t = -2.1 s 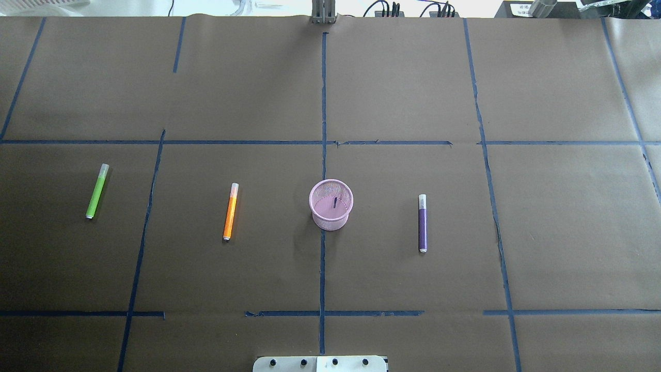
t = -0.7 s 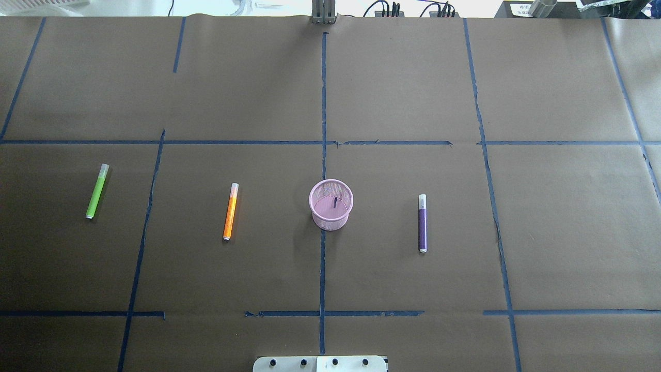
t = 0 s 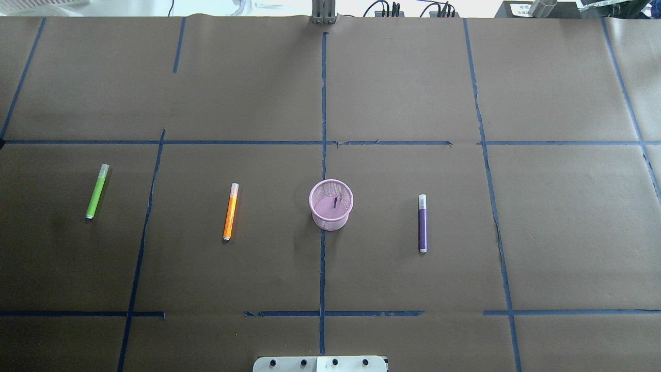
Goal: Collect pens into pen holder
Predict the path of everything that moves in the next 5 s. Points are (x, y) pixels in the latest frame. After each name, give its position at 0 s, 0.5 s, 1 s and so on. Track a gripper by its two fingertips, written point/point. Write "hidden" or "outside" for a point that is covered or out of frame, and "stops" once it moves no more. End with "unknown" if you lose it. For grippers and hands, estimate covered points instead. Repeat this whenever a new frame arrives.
robot's left gripper: outside (43, 126)/(78, 136) (73, 126)/(107, 136) (88, 136)/(122, 149) (73, 161)/(108, 171) (80, 171)/(113, 181) (83, 172)/(117, 180) (86, 172)/(120, 179) (87, 174)/(120, 182) (98, 178)/(114, 182) (103, 179)/(112, 181)

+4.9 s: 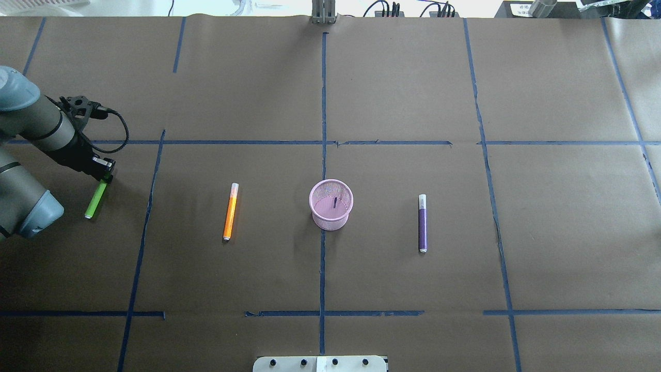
green pen: (99, 192) (101, 190) (130, 167) (160, 142) (196, 121) (257, 120) (322, 154) (327, 170) (331, 184) (331, 194) (334, 198)
robot's left gripper: (101, 179)/(113, 181) (106, 178)/(112, 179) (109, 174)/(116, 175) (136, 151)/(142, 153) (200, 103)/(207, 105) (264, 104)/(271, 106) (325, 138)/(332, 140) (333, 158)/(340, 160) (330, 165)/(336, 168) (329, 168)/(336, 170) (322, 162)/(351, 171)

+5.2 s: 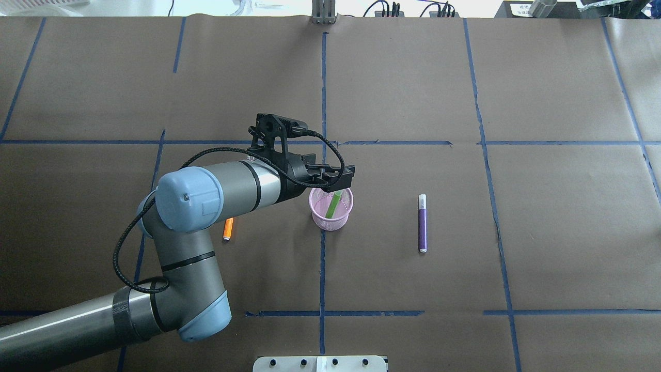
yellow pen: hidden hidden hidden hidden hidden hidden hidden (594, 105) (513, 89) (443, 92) (399, 107)
robot's left gripper: (318, 159)/(352, 170) (287, 157)/(328, 168) (247, 160)/(289, 167) (215, 161)/(256, 169) (202, 167)/(242, 174) (197, 181)/(234, 191) (199, 191)/(235, 202) (207, 195)/(243, 204) (216, 205)/(251, 213) (217, 203)/(252, 211) (213, 196)/(249, 203)
robot's right gripper: outside outside outside outside outside outside outside (588, 107)/(594, 105) (506, 97)/(513, 96) (432, 90)/(440, 90) (397, 113)/(406, 112)

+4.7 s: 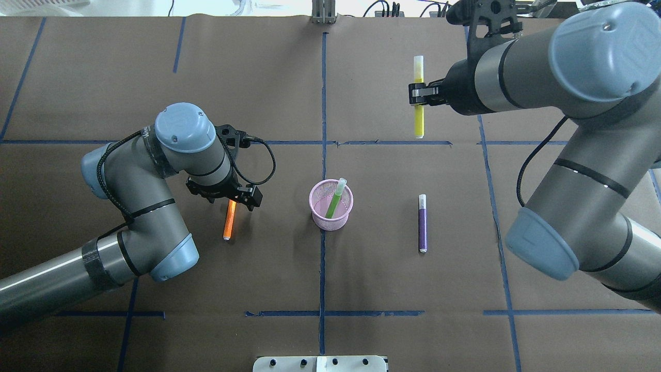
yellow pen: (418, 97) (388, 113) (357, 128) (332, 144) (326, 163) (328, 181) (330, 193) stops
robot's left gripper: (216, 201)/(251, 208) (212, 195)/(248, 202) (213, 195)/(248, 202) (213, 195)/(249, 202) (214, 196)/(250, 203) (215, 197)/(250, 204) (214, 197)/(250, 204) (214, 197)/(250, 204) (217, 198)/(247, 205) (222, 200)/(243, 205) (228, 202)/(238, 204)
robot's right gripper: (414, 100)/(422, 99) (390, 118)/(398, 117) (356, 130)/(365, 128) (326, 147)/(334, 145) (319, 165)/(327, 163) (322, 184)/(330, 182) (320, 187)/(335, 184) (307, 182)/(346, 175) (328, 153)/(372, 147) (381, 136)/(425, 132) (400, 135)/(445, 129)

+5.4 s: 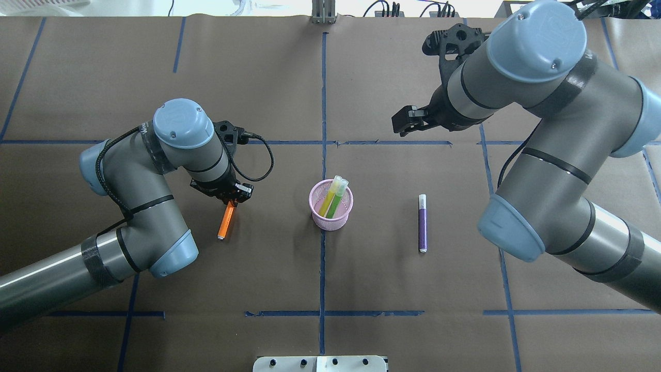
orange pen: (228, 211) (227, 189) (240, 158) (267, 149) (296, 142) (325, 135) (327, 144) (322, 157) (320, 170) (322, 184) (323, 193)
robot's left gripper: (229, 203)/(236, 204) (228, 183)/(235, 185) (238, 147)/(245, 148) (265, 109)/(273, 110) (310, 103)/(317, 103) (326, 120)/(333, 120) (322, 127)/(329, 127) (317, 140)/(324, 140) (317, 165)/(324, 165) (319, 174)/(327, 175) (307, 176)/(336, 179)
robot's right gripper: (402, 132)/(447, 127) (413, 133)/(457, 129) (426, 159)/(468, 154) (425, 189)/(466, 184) (417, 198)/(456, 192) (409, 204)/(447, 200) (409, 209)/(446, 207) stops

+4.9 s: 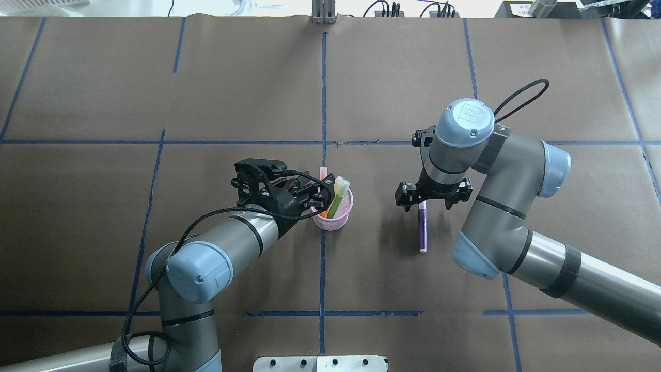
purple pen: (422, 223) (422, 223) (422, 223) (422, 223) (422, 223) (421, 223) (417, 216) (417, 194) (415, 171) (397, 153) (369, 143)
robot's left gripper: (312, 176)/(333, 178) (303, 175)/(340, 179) (287, 155)/(324, 158) (227, 115)/(264, 112) (156, 84)/(192, 78) (128, 71)/(164, 64) (56, 58)/(89, 52) outside outside outside outside
robot's right gripper: (407, 209)/(445, 207) (407, 209)/(444, 207) (406, 212)/(444, 210) (407, 213)/(443, 212) (415, 216)/(434, 215) (417, 216)/(424, 215) (411, 210)/(418, 210) (410, 185)/(417, 185) (413, 164)/(420, 164) (393, 144)/(401, 144) (355, 134)/(363, 133)

